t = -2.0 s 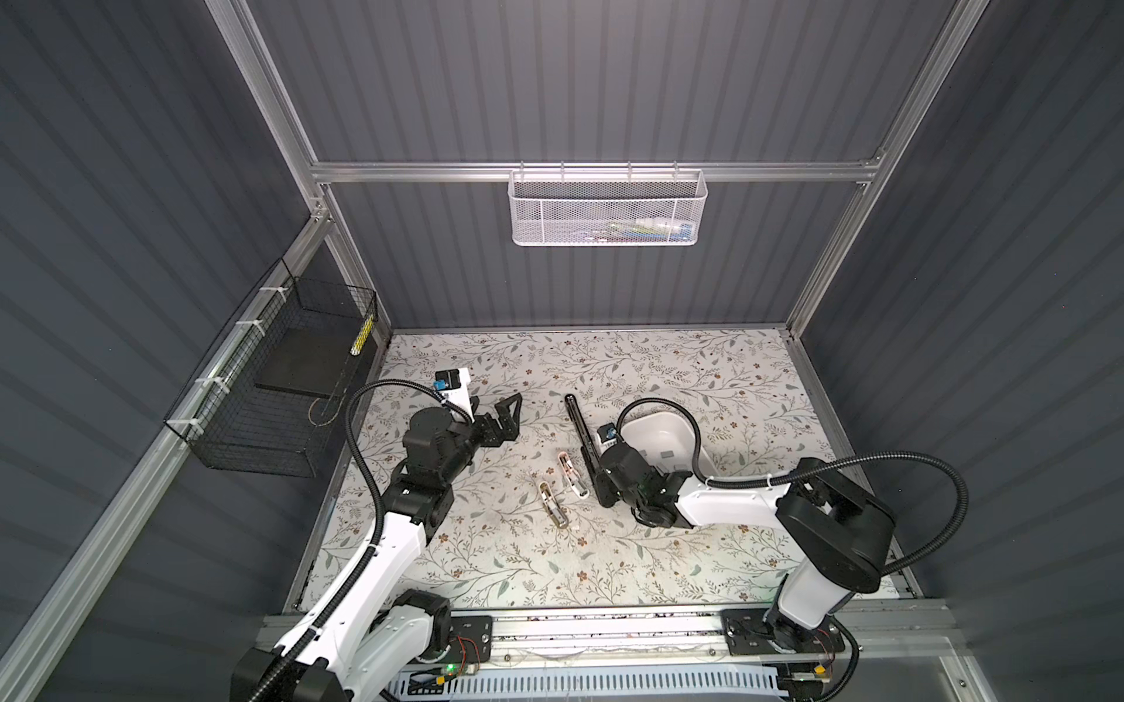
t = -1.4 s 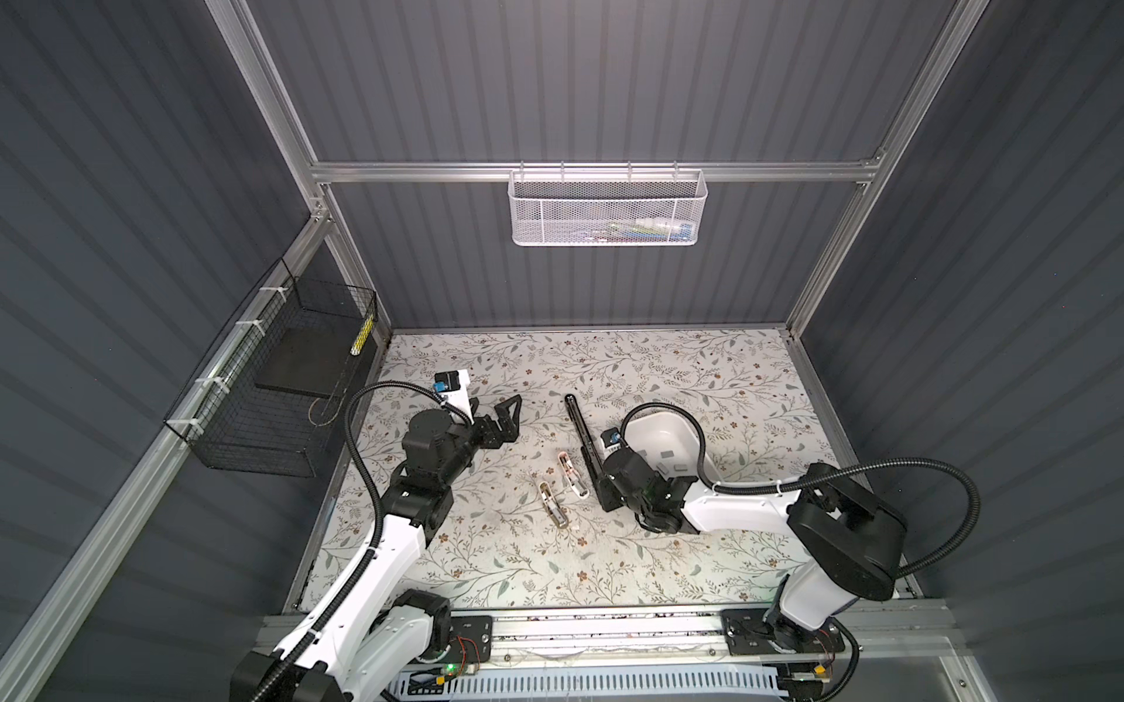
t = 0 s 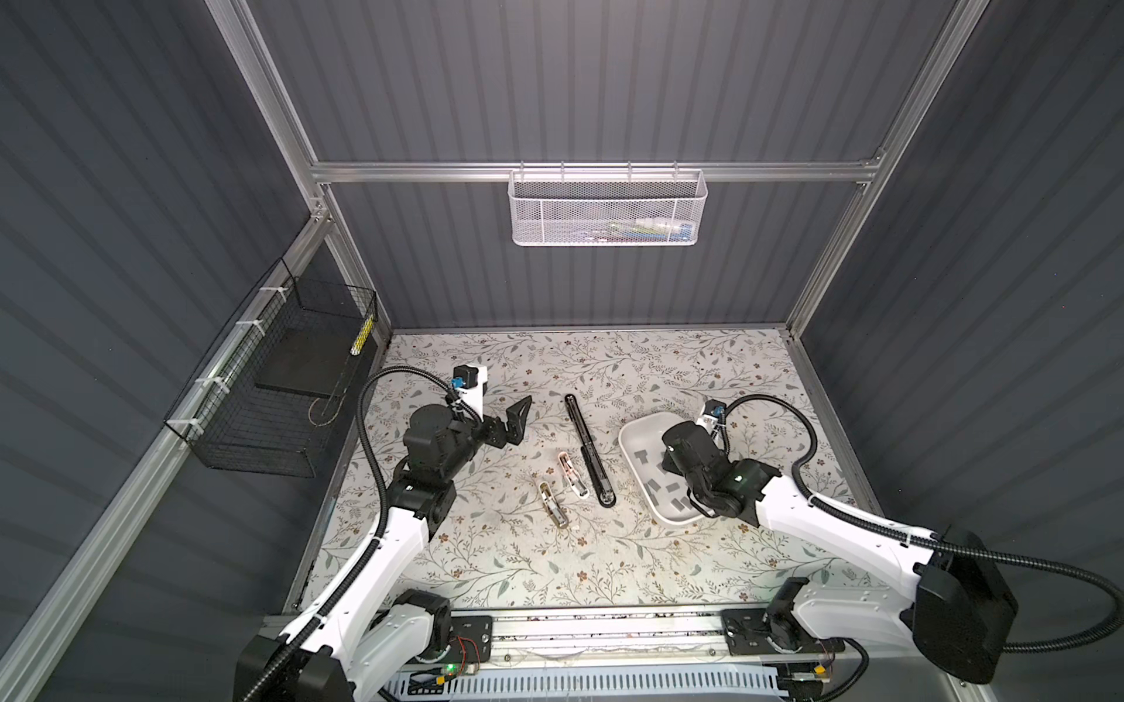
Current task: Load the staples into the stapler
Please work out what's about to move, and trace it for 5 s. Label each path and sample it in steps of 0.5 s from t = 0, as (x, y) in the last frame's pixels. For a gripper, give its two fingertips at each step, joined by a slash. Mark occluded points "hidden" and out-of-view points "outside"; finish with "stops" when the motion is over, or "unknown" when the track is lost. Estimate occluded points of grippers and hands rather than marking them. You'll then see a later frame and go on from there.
robot's left gripper: (487, 387)/(529, 399) (500, 370)/(540, 385) (510, 373)/(547, 390) (515, 370)/(551, 388) (515, 370)/(552, 389) (510, 366)/(548, 383) (511, 349)/(549, 364) (517, 357)/(552, 369) stops
robot's right gripper: (678, 441)/(687, 444) (678, 428)/(686, 433) (676, 439)/(683, 443) (665, 444)/(674, 449) (664, 445)/(677, 453) (665, 451)/(678, 460) (657, 444)/(671, 451) stops

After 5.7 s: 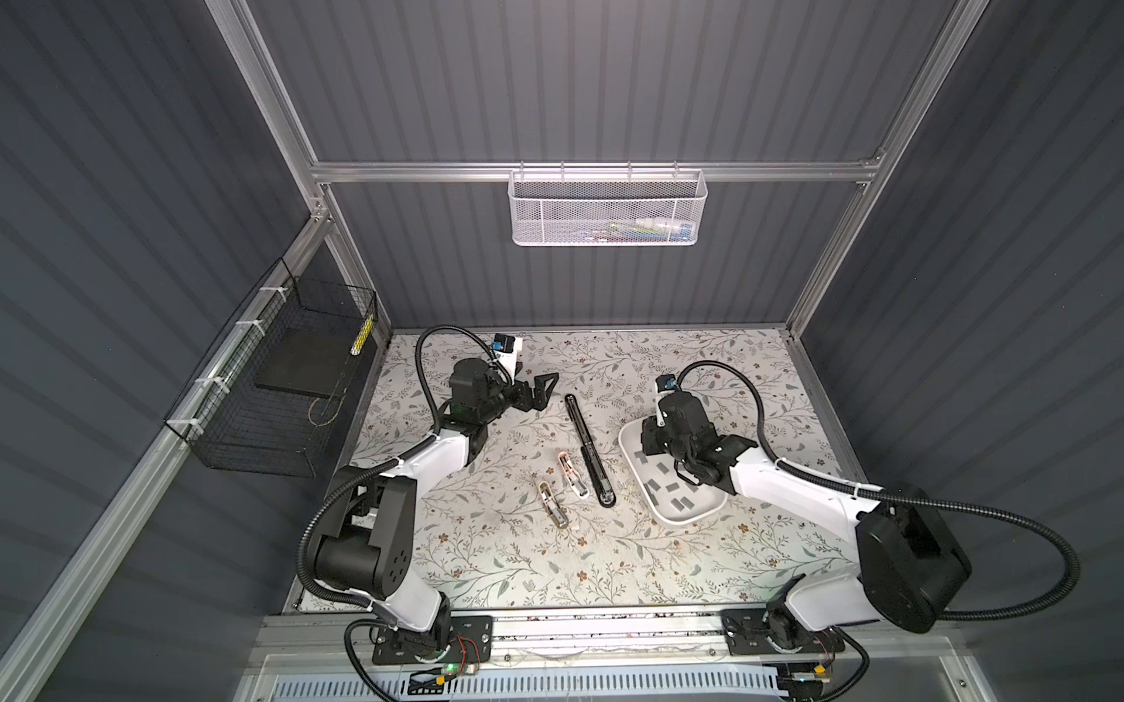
robot's right gripper: (645, 423)/(649, 422) (590, 448)/(594, 445) (577, 463)/(581, 461) (572, 471)/(575, 469) stops

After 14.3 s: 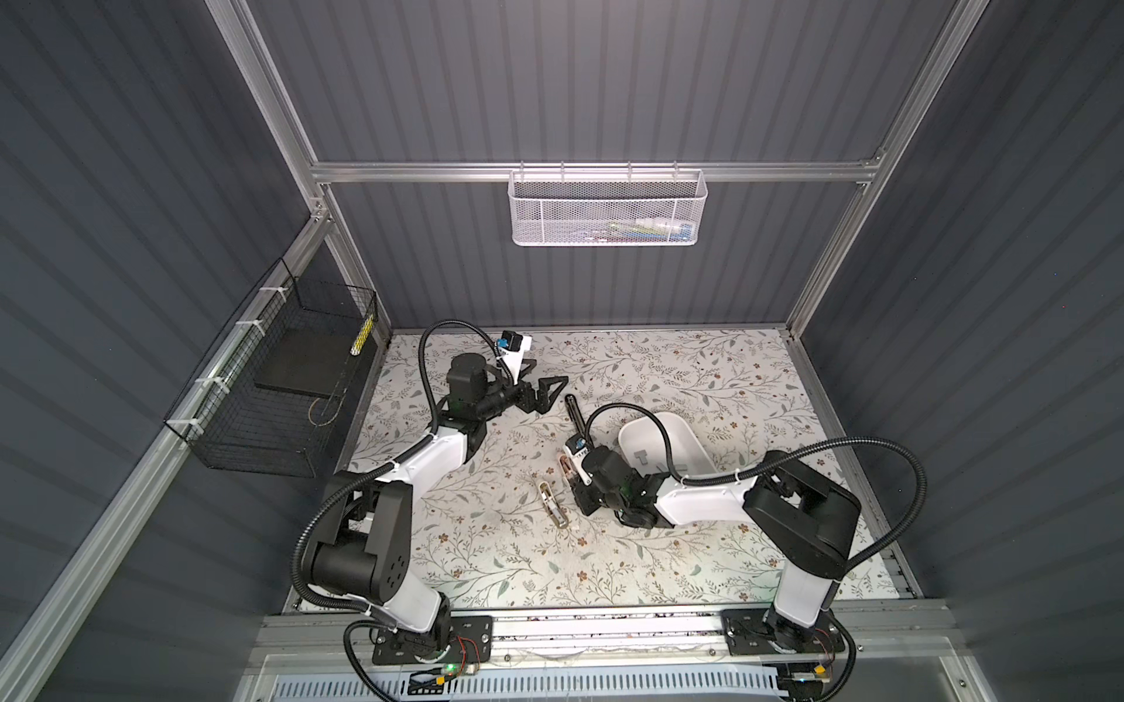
robot's right gripper: (572, 482)/(575, 479) (570, 482)/(575, 479) (570, 480)/(577, 475) (613, 435)/(621, 432) (672, 452)/(683, 454) (657, 454)/(671, 454) (657, 465)/(671, 463) (658, 466)/(672, 465) (662, 467)/(672, 466) (664, 467)/(669, 466) (661, 459)/(666, 458)

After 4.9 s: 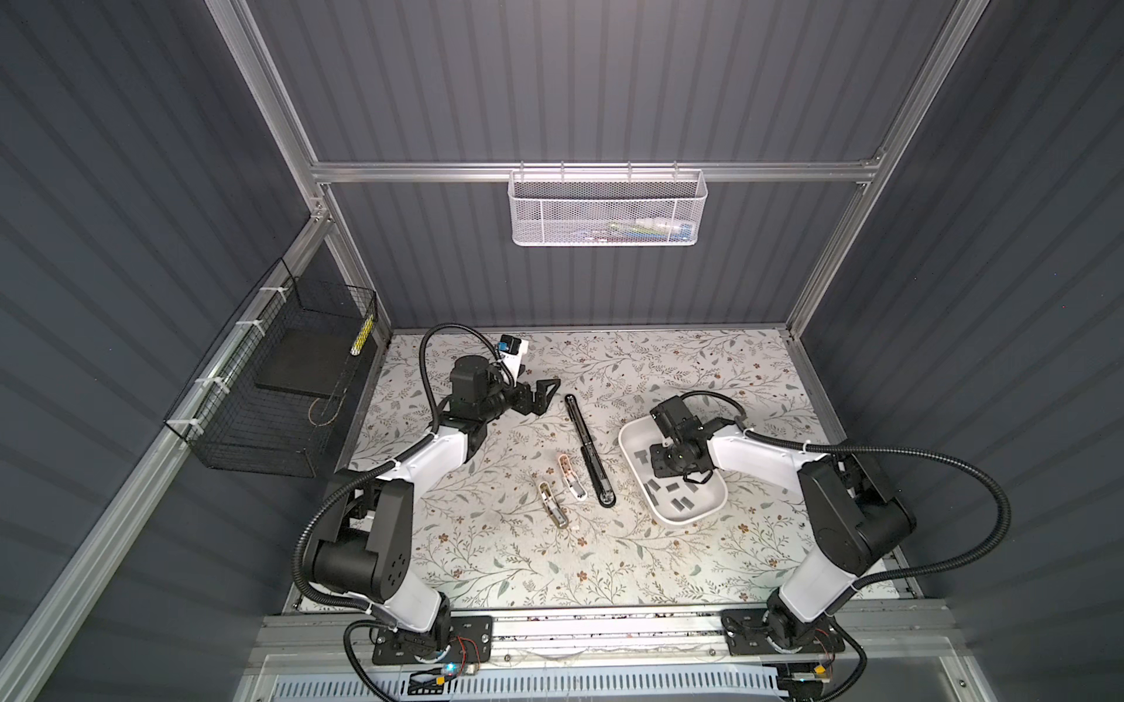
robot's left gripper: (524, 367)/(558, 381) (520, 360)/(555, 372) (495, 394)/(534, 396) (489, 400)/(528, 400) (489, 400)/(528, 400) (487, 399)/(527, 399) (486, 409)/(525, 408) (486, 420)/(525, 418) (483, 421)/(522, 419) stops
robot's right gripper: (662, 465)/(667, 464) (657, 427)/(662, 427) (623, 439)/(628, 438) (575, 477)/(580, 474) (562, 490)/(567, 487) (559, 490)/(563, 488) (554, 512)/(558, 508) stops

